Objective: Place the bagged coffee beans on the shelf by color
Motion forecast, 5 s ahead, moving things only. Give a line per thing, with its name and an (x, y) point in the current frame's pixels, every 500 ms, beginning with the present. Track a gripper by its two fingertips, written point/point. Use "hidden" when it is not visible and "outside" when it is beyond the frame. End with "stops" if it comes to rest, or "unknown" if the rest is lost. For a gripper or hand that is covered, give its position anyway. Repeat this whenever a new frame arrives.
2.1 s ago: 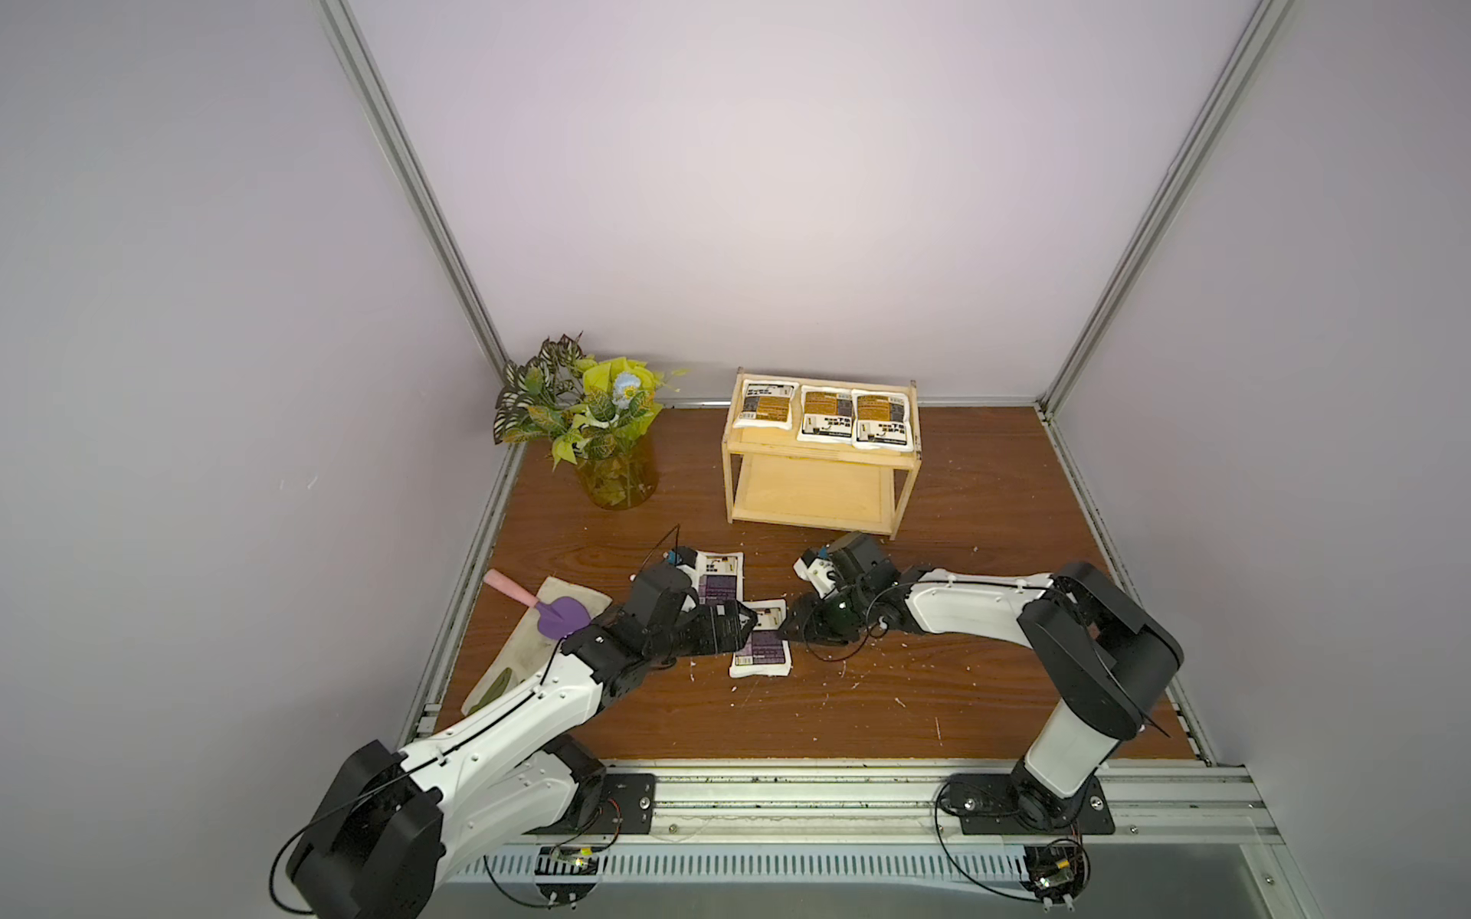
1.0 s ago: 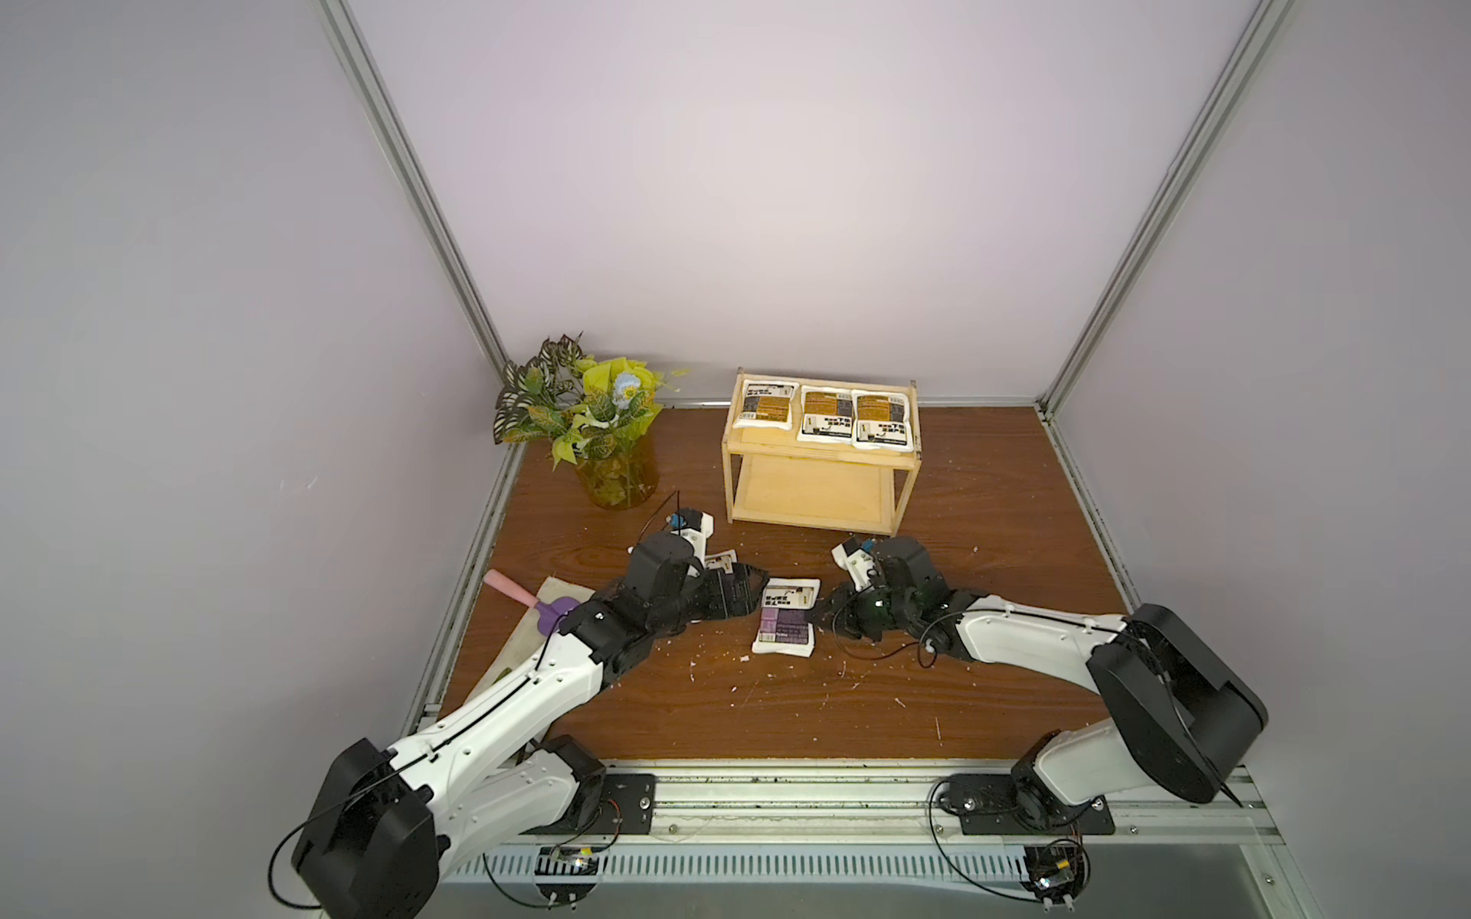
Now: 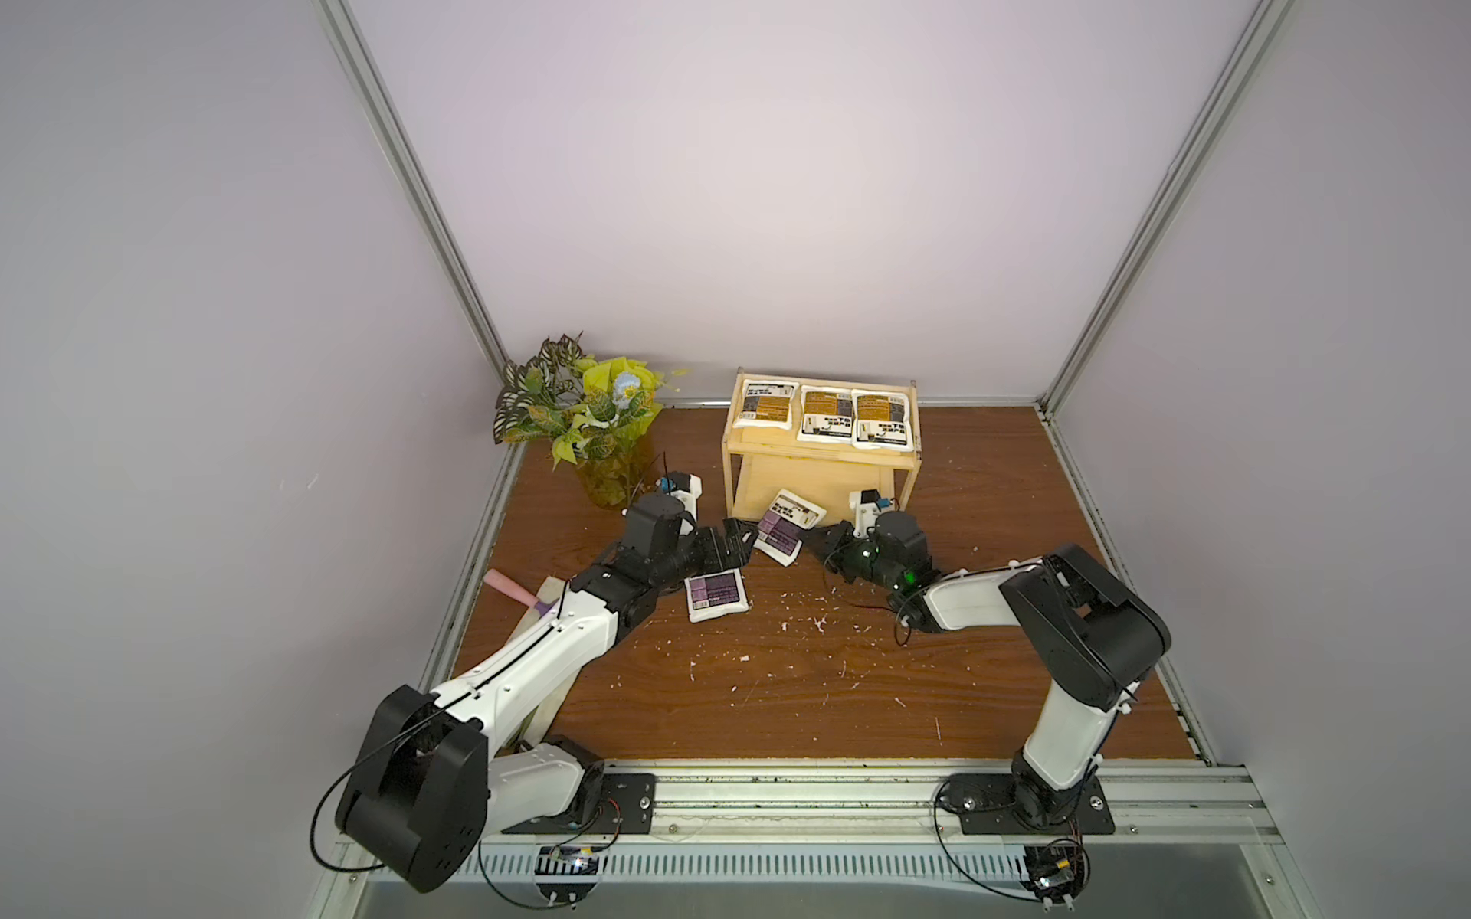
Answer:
purple coffee bag: (788, 526) (784, 496) (784, 487) (781, 489) (779, 489) (777, 489) stops
robot's right gripper: (800, 534)/(800, 534) (798, 504)/(798, 504) (795, 490)/(796, 492) (792, 489)/(805, 502) (796, 486)/(810, 498) (791, 485)/(805, 497) (786, 480)/(799, 493) (804, 489)/(816, 502) (800, 481)/(810, 495) (790, 470)/(798, 484) (781, 458)/(788, 472)

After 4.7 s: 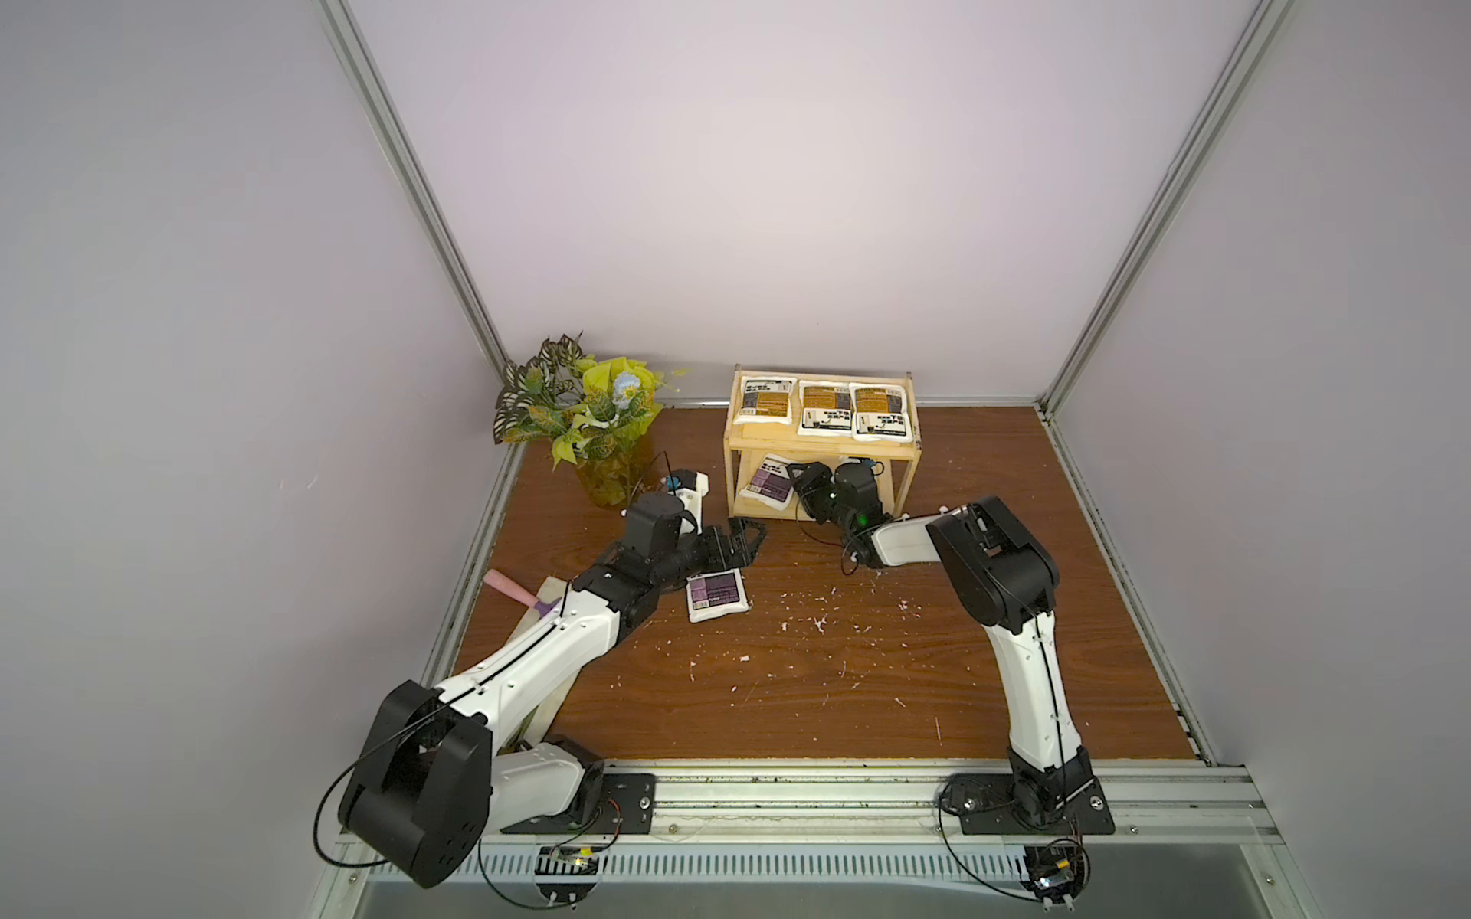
robot's left gripper: (720, 536)/(764, 529) (720, 536)/(764, 529) (712, 534)/(757, 525) (672, 582)/(722, 567) (684, 612)/(732, 599) (735, 605)/(780, 599) (693, 563)/(740, 551) (679, 568)/(724, 554) (687, 564)/(731, 551) stops
robot's right gripper: (787, 466)/(795, 480) (781, 459)/(789, 474) (797, 469)/(807, 485) (792, 512)/(807, 522) (805, 556)/(823, 562) (803, 565)/(820, 572) (789, 588)/(807, 598) (762, 585)/(779, 598) (756, 574)/(772, 590) (753, 573)/(763, 584) (763, 588)/(763, 588)

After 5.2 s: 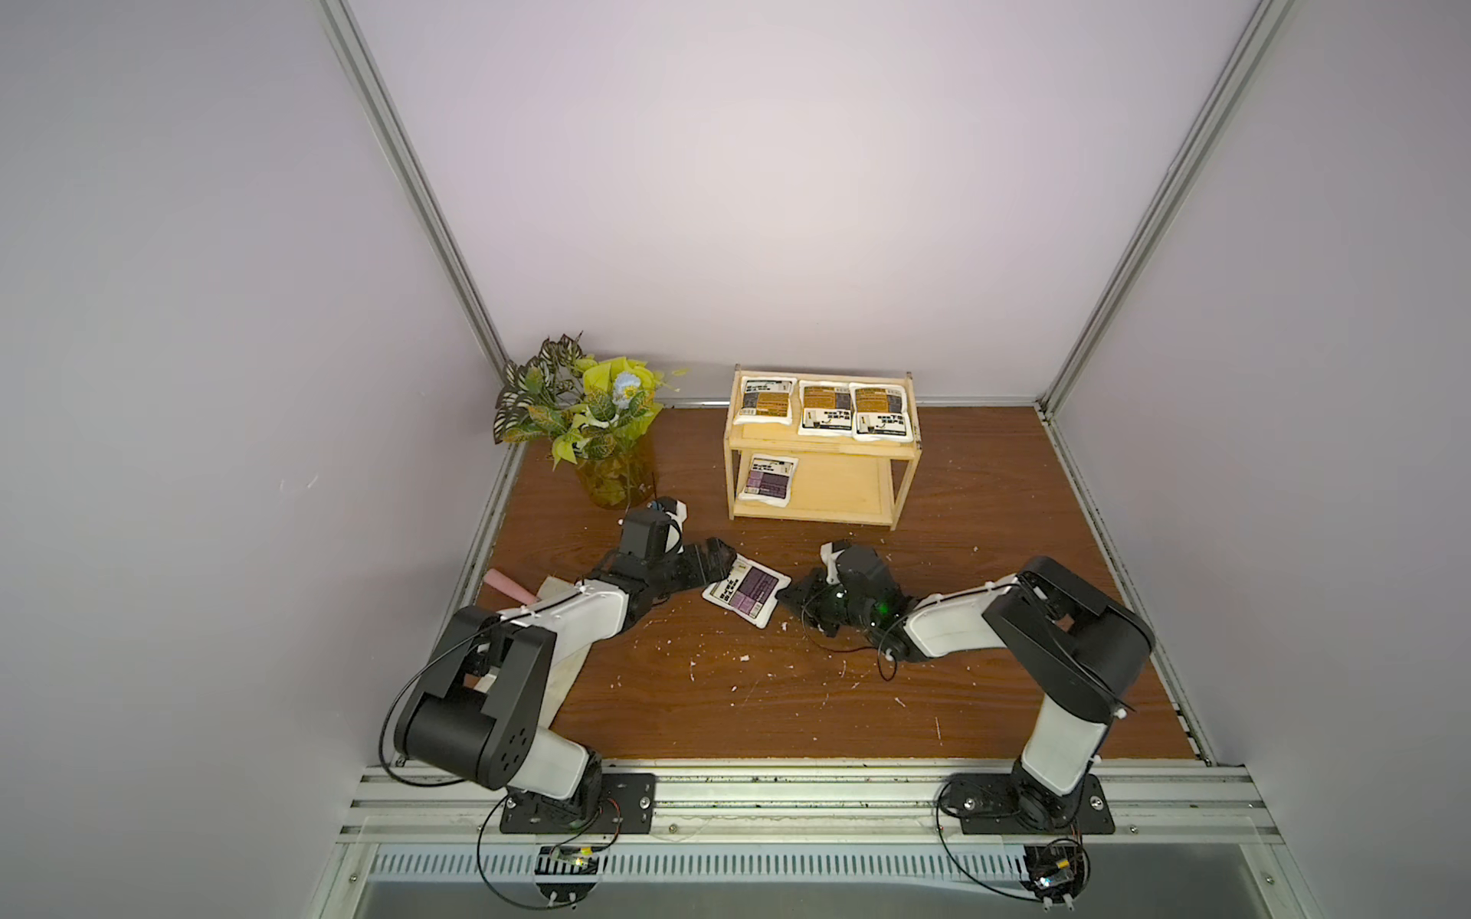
purple coffee bag: (747, 590) (778, 594) (784, 600) (783, 604) (782, 603) (796, 591) (821, 552) (844, 511) (851, 503) (841, 492) (832, 489)
robot's left gripper: (691, 565)/(734, 553) (692, 547)/(735, 536) (725, 580)/(767, 571) (744, 583)/(784, 576) (748, 584)/(788, 577) (741, 562)/(783, 555) (707, 515)/(752, 504) (702, 529)/(748, 518) stops
robot's right gripper: (776, 596)/(777, 596) (808, 593)/(808, 593) (813, 614)/(817, 618) (803, 600)/(815, 616) (807, 610)/(807, 610) (822, 601)/(823, 602) (845, 553)/(845, 553) (862, 509)/(862, 509) (870, 508)/(870, 509) (852, 508)/(852, 508) (844, 490)/(842, 509)

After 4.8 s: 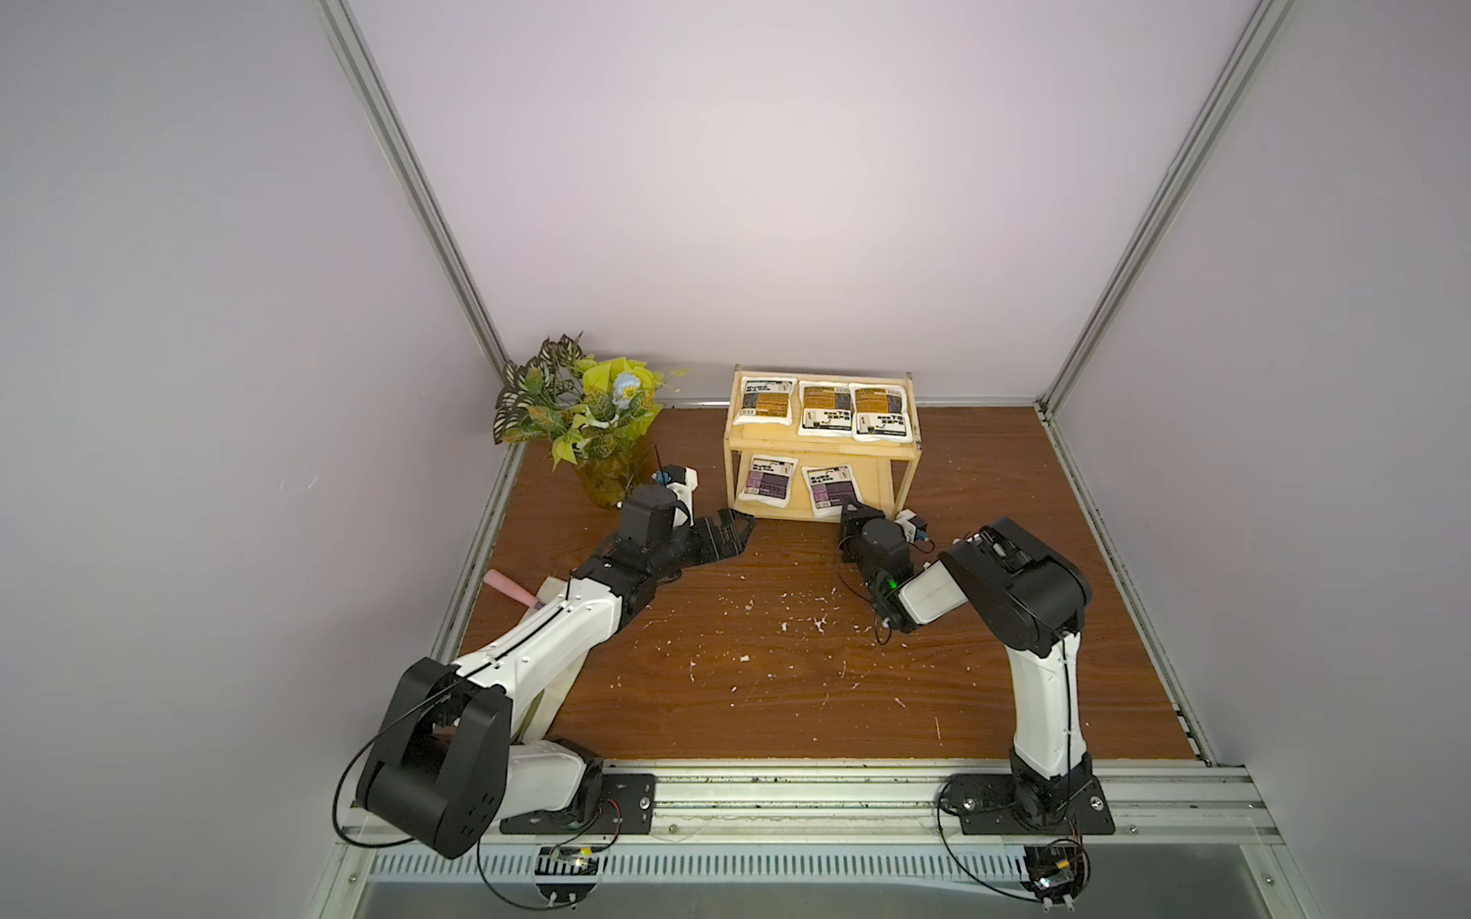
robot's left gripper: (710, 531)/(754, 521) (710, 536)/(754, 525) (710, 536)/(754, 525) (711, 534)/(754, 523) (711, 536)/(754, 525) (710, 537)/(753, 527) (707, 529)/(750, 519) (669, 487)/(720, 478) (583, 479)/(650, 472) (562, 518)/(624, 509) (565, 538)/(623, 532)
robot's right gripper: (845, 498)/(844, 509) (836, 497)/(837, 519) (821, 490)/(827, 510) (818, 490)/(824, 509) (816, 481)/(820, 500) (814, 477)/(818, 496) (824, 490)/(829, 510) (888, 510)/(905, 532) (979, 477)/(1037, 504) (975, 545)/(1036, 557) (970, 538)/(1030, 546)

